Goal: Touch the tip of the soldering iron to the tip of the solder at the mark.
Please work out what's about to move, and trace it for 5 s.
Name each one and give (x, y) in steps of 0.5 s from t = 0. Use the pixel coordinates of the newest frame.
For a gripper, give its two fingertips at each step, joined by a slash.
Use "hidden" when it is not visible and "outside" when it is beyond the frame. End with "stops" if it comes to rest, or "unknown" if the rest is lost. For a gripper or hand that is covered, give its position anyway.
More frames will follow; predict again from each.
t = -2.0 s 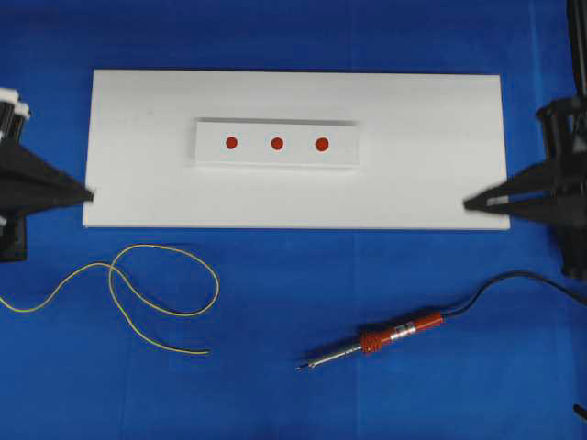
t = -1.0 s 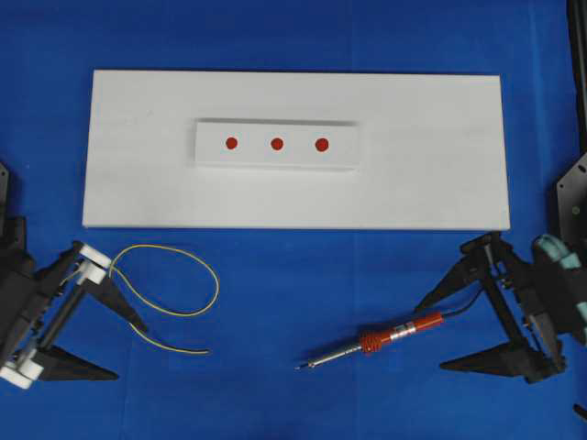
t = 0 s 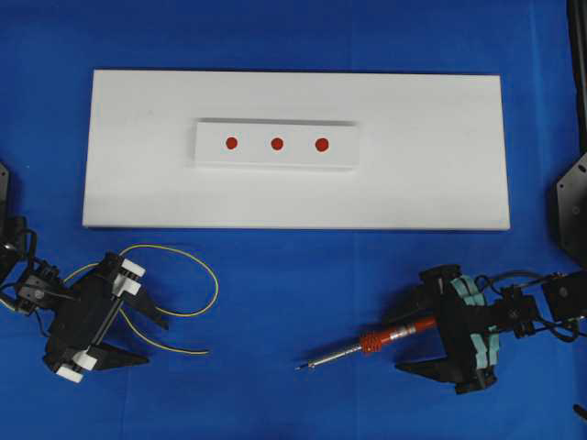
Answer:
red-handled soldering iron: (381, 338) (380, 338) (389, 336) (391, 290) (385, 214) (378, 139) (366, 134) (361, 132) (349, 134) (337, 136) (324, 142)
yellow solder wire: (128, 293) (128, 293) (127, 295) (127, 277) (126, 243) (126, 210) (122, 204) (125, 201) stops
robot's left gripper: (163, 330)/(140, 367) (152, 344)/(149, 349) (156, 349)/(153, 354) (149, 342)/(146, 348) (182, 238)/(182, 244) (181, 160)/(182, 166) (174, 154)/(175, 160) (198, 152)/(199, 157) stops
robot's right gripper: (402, 370)/(391, 322) (395, 340)/(394, 332) (402, 346)/(400, 338) (421, 329)/(418, 321) (408, 230)/(408, 221) (389, 149)/(390, 141) (372, 142)/(373, 134) (372, 141)/(373, 134) (369, 145)/(371, 138) (342, 142)/(343, 135) (328, 150)/(329, 142)

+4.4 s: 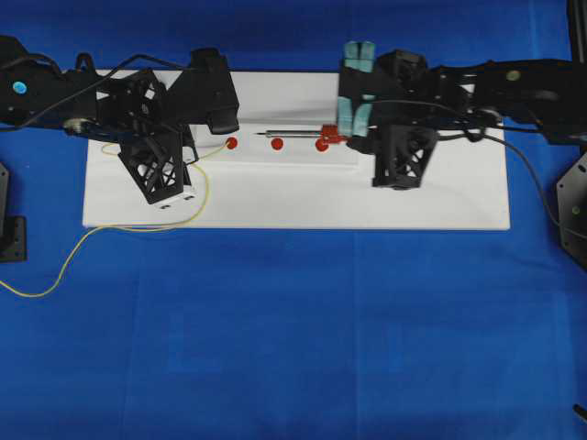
red-handled soldering iron: (339, 135) (327, 141) (318, 144) (314, 142) (313, 142) (313, 142) (313, 142) (313, 142) (313, 142) (316, 137) (333, 119)
yellow solder wire: (127, 201) (127, 201) (127, 201) (127, 201) (127, 201) (127, 201) (126, 201) (125, 201) (123, 201) (115, 202) (115, 202)
robot's left gripper: (200, 155)/(201, 160) (198, 156)/(199, 161) (200, 156)/(201, 160) (200, 158)/(201, 162) (199, 158)/(200, 163) (200, 158)/(201, 163) (201, 158)/(202, 162) (200, 158)/(201, 163) (186, 159)/(187, 164) (148, 153)/(149, 158) (146, 153)/(147, 158)
robot's right gripper: (349, 143)/(350, 135) (328, 148)/(329, 140) (326, 151)/(327, 144) (323, 149)/(324, 142) (322, 149)/(323, 142) (322, 149)/(322, 141) (322, 148)/(323, 141) (322, 148)/(323, 141) (322, 148)/(323, 141) (322, 148)/(323, 140) (351, 126)/(353, 118)

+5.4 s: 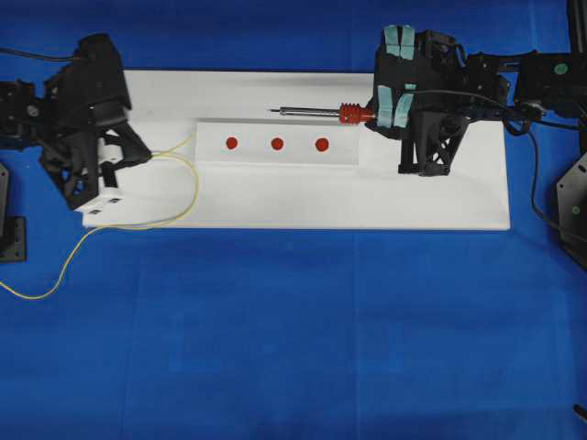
red-handled soldering iron: (359, 115) (367, 112) (373, 112) (375, 118) (368, 136) (360, 143) stops
yellow solder wire: (116, 202) (133, 200) stops
robot's left gripper: (151, 153)/(152, 158) (227, 156)/(228, 161) (246, 160)/(247, 164) stops
robot's right gripper: (369, 124)/(370, 116) (375, 122)/(376, 114) (385, 122)/(386, 114) (384, 131)/(385, 123) (377, 144)/(378, 137) (370, 153)/(371, 145) stops

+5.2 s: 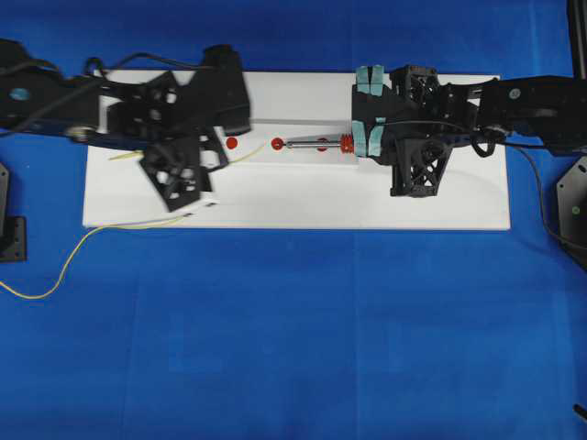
red-handled soldering iron: (359, 144) (356, 142) (406, 120) (437, 116) (435, 118) (433, 119) (431, 122) (424, 131) (413, 146) (406, 149) (405, 149)
yellow solder wire: (137, 200) (122, 201) (120, 201) (124, 200) (148, 198) (158, 198) stops
robot's left gripper: (231, 159)/(232, 164) (177, 147)/(178, 152) (176, 146)/(177, 151) (195, 144)/(197, 149) (284, 152)/(285, 156) (298, 164)/(300, 169) (295, 165)/(297, 170) stops
robot's right gripper: (369, 153)/(370, 145) (367, 151)/(367, 144) (413, 126)/(415, 118) (445, 127)/(447, 119) (444, 129)/(446, 121) (442, 129)/(444, 121) (440, 133)/(442, 125) (436, 139)/(438, 132) (423, 156)/(425, 148) (415, 159)/(417, 152) (414, 158)/(415, 150)

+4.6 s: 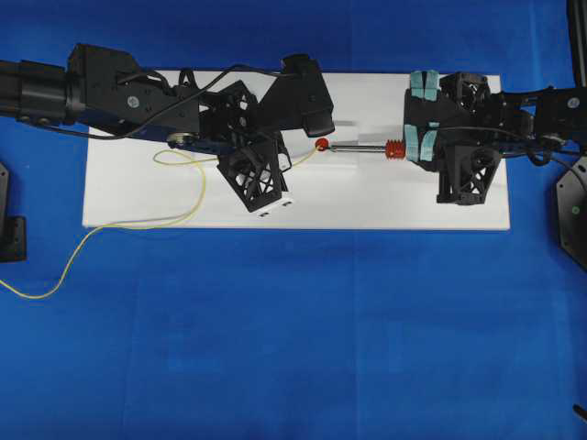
red-handled soldering iron: (405, 149) (405, 149) (405, 148) (404, 148) (403, 148) (402, 147) (405, 143) (413, 133) (447, 121) (444, 163) (423, 278)
yellow solder wire: (157, 199) (157, 199) (157, 199) (155, 199) (151, 199) (147, 199) (140, 200) (129, 201) (124, 202) (121, 220) (130, 287)
robot's left gripper: (294, 163)/(295, 168) (293, 163)/(294, 168) (293, 163)/(295, 168) (293, 163)/(294, 168) (293, 164)/(294, 168) (287, 165)/(288, 169) (230, 151)/(232, 157) (204, 151)/(206, 156) (186, 151)/(187, 156) (171, 215)/(171, 221) (163, 336)/(161, 342)
robot's right gripper: (414, 159)/(416, 152) (414, 157)/(415, 150) (414, 157)/(416, 150) (414, 157)/(416, 150) (414, 157)/(415, 150) (412, 156)/(414, 149) (411, 156)/(412, 148) (414, 143)/(416, 135) (460, 130)/(462, 123) (450, 177)/(452, 169) (433, 287)/(432, 278)

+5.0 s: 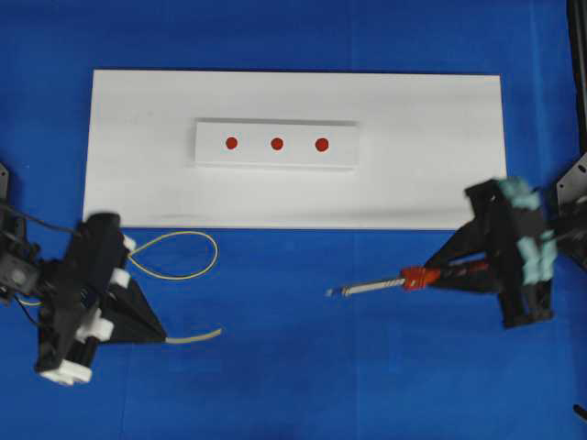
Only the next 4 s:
red-handled soldering iron: (424, 276) (405, 320) (394, 327) stops
robot's left gripper: (162, 334)/(161, 339) (188, 357)/(186, 362) (190, 353)/(188, 358) (189, 326)/(177, 380) (179, 294)/(160, 353) (151, 198)/(136, 261) (83, 170)/(69, 233) (68, 168)/(55, 228) (68, 168)/(55, 228)
robot's right gripper: (435, 284)/(433, 275) (416, 326)/(414, 318) (407, 334)/(405, 326) (413, 367)/(400, 308) (429, 318)/(413, 253) (477, 218)/(473, 145) (506, 198)/(508, 131) (497, 212)/(496, 148) (496, 213)/(495, 149)

